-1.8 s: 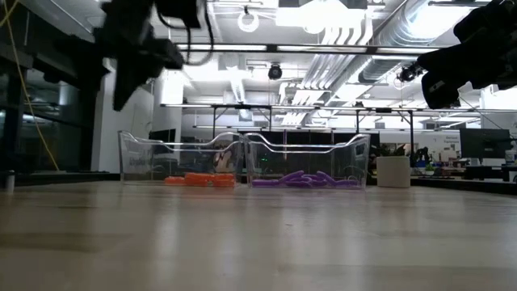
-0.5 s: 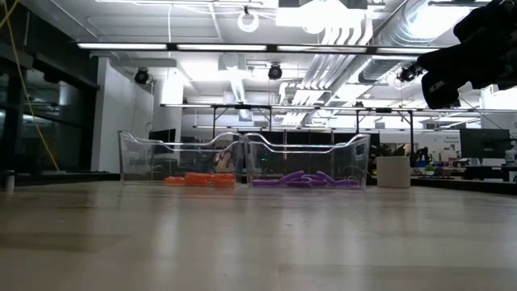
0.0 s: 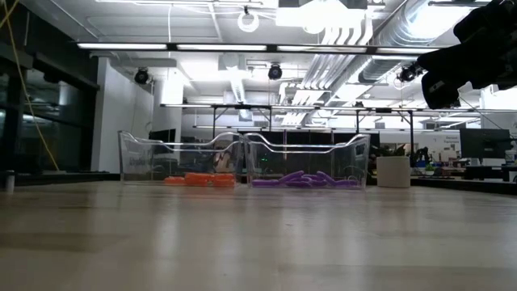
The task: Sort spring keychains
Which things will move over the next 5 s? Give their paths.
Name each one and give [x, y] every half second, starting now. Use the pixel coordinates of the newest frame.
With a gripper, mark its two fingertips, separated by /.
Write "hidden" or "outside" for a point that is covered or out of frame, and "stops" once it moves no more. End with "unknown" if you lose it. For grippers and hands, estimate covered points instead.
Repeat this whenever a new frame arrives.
purple spring keychain: hidden hidden hidden hidden [13, 173] [78, 161] [190, 119] [247, 113] [277, 126] [292, 152] [304, 173]
robot's left gripper: outside outside outside outside outside [88, 148]/[88, 148] [204, 111]/[204, 111] [262, 92]/[262, 92] [279, 119]/[279, 119] [287, 131]/[289, 131] [282, 132]/[292, 131]

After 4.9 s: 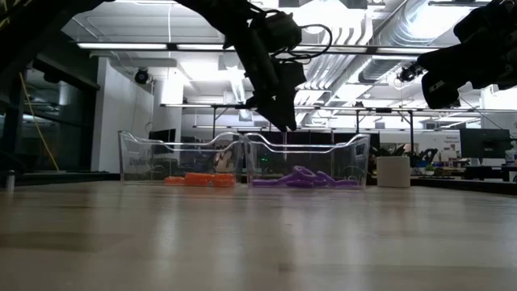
robot's left gripper: [285, 131]/[293, 130] [246, 129]/[254, 130] [218, 116]/[222, 116] [199, 105]/[200, 105] [143, 87]/[143, 87] outside outside outside outside outside outside

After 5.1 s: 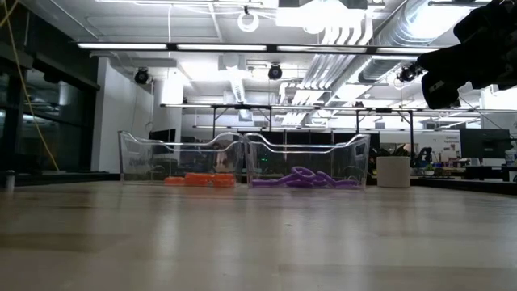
orange spring keychain: hidden hidden hidden hidden hidden [21, 95] [76, 99] [167, 106] [200, 127] [195, 157] [192, 175]
robot's left gripper: outside outside outside outside outside outside [135, 98]/[135, 98] [199, 96]/[199, 96] [191, 122]/[191, 122] [186, 145]/[190, 145] [183, 141]/[196, 141]

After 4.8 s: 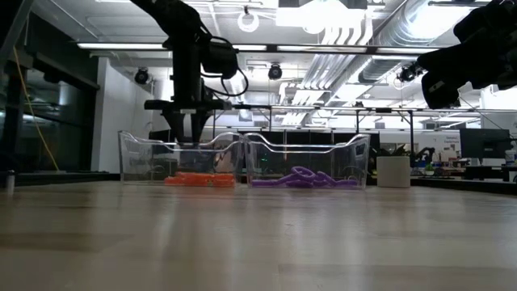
robot's left gripper: [182, 145]/[194, 146] [186, 118]/[194, 117] [138, 92]/[139, 92] outside outside outside outside outside outside outside outside

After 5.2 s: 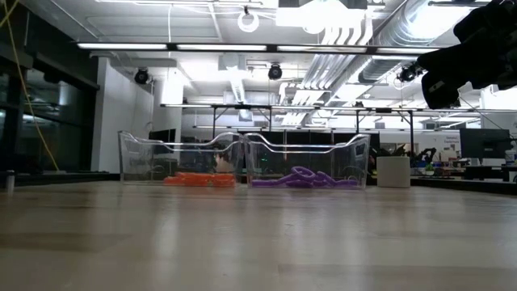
orange spring keychain: hidden hidden [166, 110] [227, 113] [218, 137] [208, 160] [203, 173] stops
robot's left gripper: outside outside [183, 105]/[183, 105] [220, 109]/[220, 109] [205, 142]/[205, 142] [197, 155]/[205, 154] [198, 151]/[208, 150] [211, 110]/[211, 110] [223, 89]/[223, 89] [174, 74]/[174, 74] [152, 70]/[152, 70]

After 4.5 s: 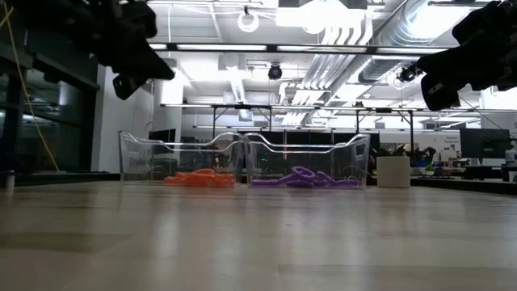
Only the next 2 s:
robot's left gripper: [174, 78]/[174, 78] [153, 69]/[153, 69] [135, 74]/[135, 74] [122, 81]/[122, 81] [127, 84]/[126, 83]

